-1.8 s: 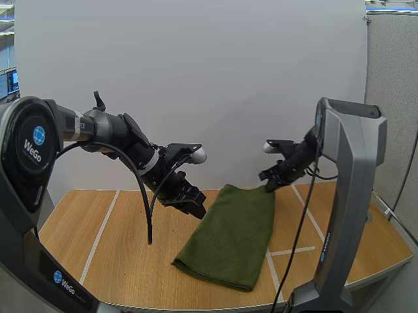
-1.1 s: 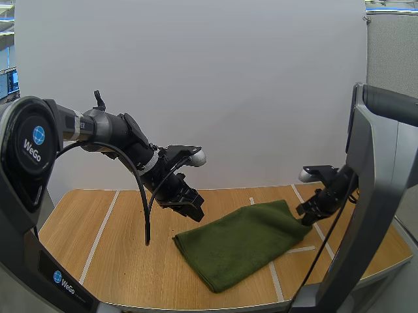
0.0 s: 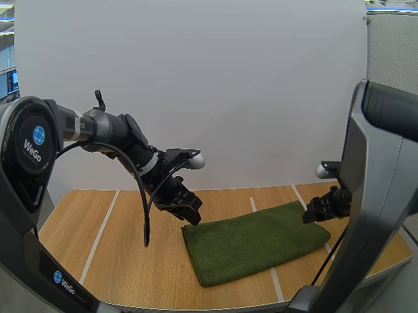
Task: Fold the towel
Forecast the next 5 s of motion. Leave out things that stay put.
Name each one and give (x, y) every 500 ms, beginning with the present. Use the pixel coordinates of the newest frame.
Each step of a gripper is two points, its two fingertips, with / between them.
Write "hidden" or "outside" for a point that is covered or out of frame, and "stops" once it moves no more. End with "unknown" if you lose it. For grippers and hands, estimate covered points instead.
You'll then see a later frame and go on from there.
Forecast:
green towel: (251, 244) (251, 244) (251, 244) (251, 244) (245, 238) (225, 230) (216, 228) stops
left gripper: (197, 224)/(183, 218) (193, 233)/(175, 226) (195, 240)/(179, 234) (197, 239)/(185, 236) (188, 226)/(185, 224) (170, 207)/(168, 205) (168, 204)/(158, 199) (175, 198)/(158, 191) (175, 193)/(159, 187) (172, 194)/(159, 189) (168, 185)/(152, 188)
right gripper: (305, 221)/(308, 209) (306, 203)/(309, 192) (313, 205)/(316, 194) (313, 205)/(316, 194) (313, 205)/(316, 194) (313, 205)/(316, 194) (313, 205)/(316, 194) (304, 194)/(304, 182) (298, 191)/(297, 180) (298, 198)/(300, 188) (293, 199)/(299, 187)

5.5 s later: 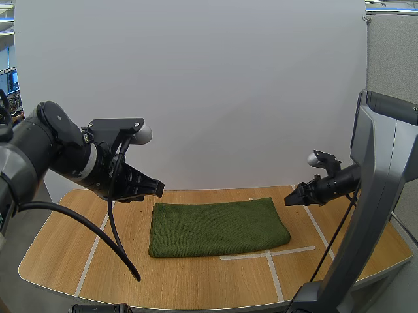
green towel: (217, 229) (217, 229) (217, 229) (217, 229) (217, 229) (217, 229) (217, 229) (217, 229) (217, 227) (209, 225) (192, 225)
right gripper: (286, 203)/(298, 189) (278, 204)/(290, 190) (271, 210)/(284, 196) (268, 219)/(280, 206) (266, 219)/(278, 208) (264, 219)/(276, 208) (262, 220)/(273, 209) (268, 221)/(270, 216) (264, 210)/(266, 205) (247, 204)/(249, 199) (209, 204)/(211, 198)

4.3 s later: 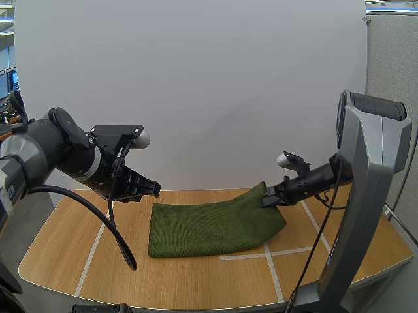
green towel: (216, 226) (199, 225) (182, 224) (175, 224) (164, 221) (160, 221) (156, 221) (154, 221) (154, 221) (153, 221) (150, 221)
left gripper: (158, 195)/(139, 200) (157, 192)/(137, 196) (155, 188)/(136, 192) (147, 128)/(110, 134) (139, 113)/(95, 117) (140, 117)/(98, 121) (140, 121)/(100, 124) (139, 125)/(96, 127) (137, 129)/(92, 131) (136, 133)/(91, 134) (134, 134)/(90, 135)
right gripper: (262, 204)/(264, 199) (224, 204)/(226, 199) (186, 203)/(188, 198) (177, 202)/(178, 196) (159, 200)/(157, 194) (152, 195)/(152, 186) (146, 190)/(148, 178) (162, 200)/(164, 187) (182, 218)/(185, 204) (183, 225)/(186, 212) (176, 225)/(179, 215)

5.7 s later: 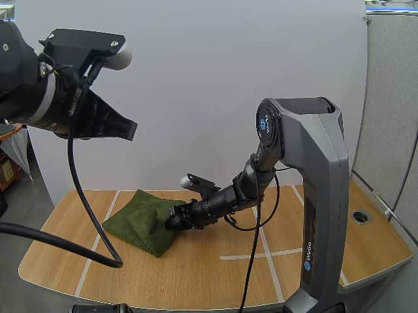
green towel: (146, 220) (179, 221) (207, 221) (219, 219) (231, 217) (236, 216) stops
left gripper: (133, 137)/(88, 137) (133, 137)/(89, 137) (135, 136)/(90, 136) (142, 131)/(97, 133) (149, 126)/(104, 130) (157, 139)/(122, 142) (167, 163)/(147, 162) (191, 197)/(172, 194) (211, 218)/(195, 213) (223, 218)/(210, 217) (230, 221)/(217, 227)
right gripper: (167, 226)/(168, 220) (203, 223)/(205, 218) (235, 220)/(236, 215) (245, 216)/(247, 210) (255, 213)/(258, 204) (273, 199)/(278, 188) (296, 178)/(304, 164) (295, 180)/(302, 166) (295, 183)/(302, 168) (297, 186)/(304, 170) (297, 187)/(304, 171)

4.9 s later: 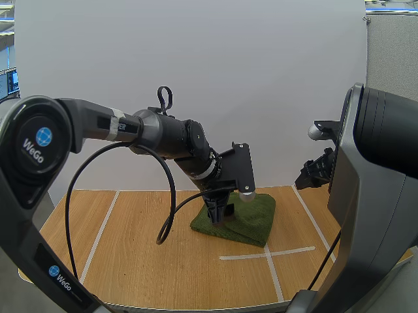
green towel: (236, 217) (236, 217) (236, 217) (229, 213) (224, 211) (224, 211) stops
left gripper: (230, 219)/(217, 224) (228, 230)/(217, 239) (223, 235)/(220, 237) (206, 224)/(203, 226) (193, 217)/(190, 220) (196, 219)/(190, 224) (199, 198)/(189, 207) (195, 191)/(190, 199) (203, 195)/(201, 201) (206, 209)/(204, 211) (206, 227)/(203, 228)
right gripper: (297, 187)/(304, 171) (297, 187)/(304, 171) (297, 187)/(304, 171) (296, 194)/(302, 178) (295, 200)/(301, 183) (296, 199)/(301, 183) (300, 196)/(299, 180) (289, 187)/(288, 172) (261, 195)/(264, 177) (258, 195)/(259, 178) (259, 192)/(260, 175)

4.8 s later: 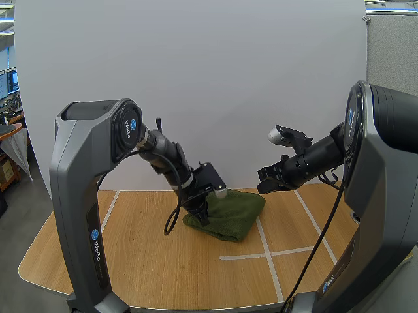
green towel: (225, 214) (221, 216) (213, 246) (213, 246) (213, 246) (213, 246) (213, 246) (213, 246) (210, 243) (207, 240) (207, 240)
left gripper: (207, 222)/(204, 224) (204, 233)/(202, 235) (194, 267)/(191, 269) (195, 258)/(189, 261) (192, 243)/(183, 243) (189, 228)/(176, 225) (192, 229)/(176, 224) (194, 236)/(176, 228) (191, 228)/(179, 222) (188, 219)/(182, 216) (191, 217)/(181, 213)
right gripper: (259, 191)/(259, 174) (260, 194)/(261, 177) (260, 194)/(261, 178) (260, 194)/(261, 178) (261, 196)/(262, 180) (263, 198)/(263, 183) stops

